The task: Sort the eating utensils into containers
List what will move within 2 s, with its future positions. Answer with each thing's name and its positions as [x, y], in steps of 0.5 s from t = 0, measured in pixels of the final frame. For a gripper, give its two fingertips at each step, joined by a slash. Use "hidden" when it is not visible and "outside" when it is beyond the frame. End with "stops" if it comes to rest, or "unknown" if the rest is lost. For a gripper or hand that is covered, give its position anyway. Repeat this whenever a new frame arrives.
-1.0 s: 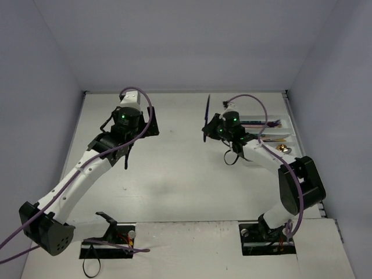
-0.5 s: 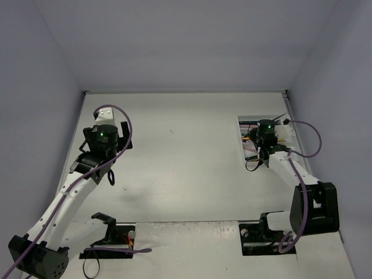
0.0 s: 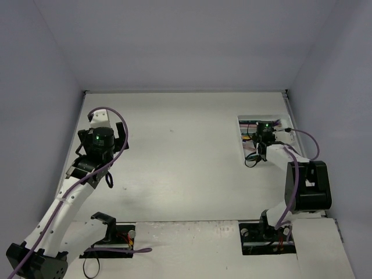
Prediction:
robot's left gripper: [97, 142]/[120, 137] [95, 142]/[118, 137] [96, 143]/[119, 138] [97, 142]/[119, 137] [87, 145]/[112, 141]
robot's right gripper: [257, 138]/[257, 138] [255, 136]/[255, 137] [255, 129]/[256, 137] [262, 112]/[276, 125] [271, 134]/[292, 143]

